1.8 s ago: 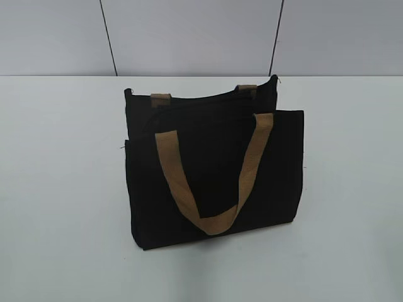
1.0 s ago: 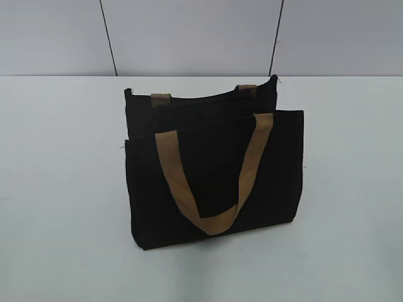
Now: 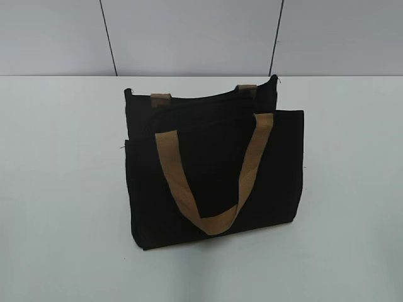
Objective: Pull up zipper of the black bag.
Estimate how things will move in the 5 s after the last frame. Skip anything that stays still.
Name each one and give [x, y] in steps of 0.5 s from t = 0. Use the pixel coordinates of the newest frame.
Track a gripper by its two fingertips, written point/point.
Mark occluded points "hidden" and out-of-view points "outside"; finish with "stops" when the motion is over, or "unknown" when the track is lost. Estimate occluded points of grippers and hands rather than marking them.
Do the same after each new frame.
robot's left gripper: outside outside [10, 139]/[28, 166] [80, 154]/[87, 178] [119, 171]/[123, 194] [139, 170]/[142, 193] [142, 170]/[146, 193] [148, 180]/[150, 191] [141, 163]/[142, 168] [118, 126]/[120, 130] [106, 114]/[108, 118]
robot's right gripper: outside outside outside outside outside outside outside outside outside outside [220, 103]/[242, 86]

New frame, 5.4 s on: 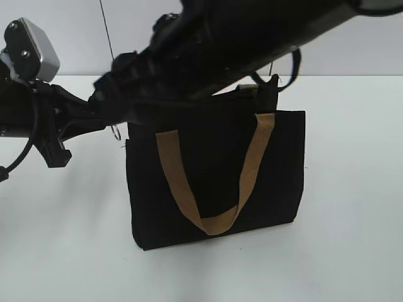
black tote bag with brown handles: [214, 164] [214, 164] [214, 164] [214, 164] [215, 165] [220, 163] [229, 159] [233, 157] [227, 159] [224, 161] [225, 162]
metal zipper pull: [115, 125] hidden hidden hidden hidden hidden [189, 87] [190, 76] [176, 81] [168, 86] [167, 89]
robot's left gripper: [105, 117]/[108, 121] [105, 116]/[107, 121] [104, 112]/[106, 117] [104, 112]/[106, 117] [96, 123]/[98, 127] [90, 132]/[92, 137] [74, 129]/[75, 130] [88, 139]/[88, 139] [128, 142]/[133, 157] [147, 127]/[158, 154] [154, 134]/[154, 135]
robot's right gripper: [108, 115]/[138, 104] [83, 135]/[112, 128] [99, 126]/[126, 120] [103, 125]/[120, 122] [122, 136]/[122, 136] [156, 127]/[156, 127] [199, 109]/[199, 109] [189, 104]/[189, 104] [165, 112]/[165, 112] [165, 114]/[165, 114] [163, 117]/[163, 117]

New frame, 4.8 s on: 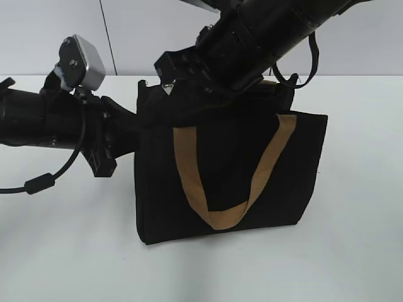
black tote bag with brown handles: [226, 162] [223, 162] [223, 161] [224, 158] [218, 160] [214, 160] [218, 160] [215, 162] stops
metal zipper pull: [168, 88] [166, 91] [167, 90] [177, 85] [184, 86] [240, 86] [271, 89] [270, 96] [264, 104] stops
robot's left gripper: [152, 129]/[157, 140] [145, 131]/[145, 131] [139, 129]/[139, 129] [136, 126]/[136, 126] [120, 129]/[120, 129] [112, 130]/[112, 130] [113, 130]/[113, 130] [112, 127]/[113, 129] [85, 71]/[108, 93] [21, 107]/[45, 128] outside
robot's right gripper: [164, 117]/[164, 117] [163, 119]/[163, 119] [164, 115]/[164, 115] [169, 105]/[169, 105] [190, 79]/[190, 79] [254, 83]/[254, 83] [293, 91]/[293, 91] [298, 75]/[308, 80] [319, 45]/[340, 50] outside outside

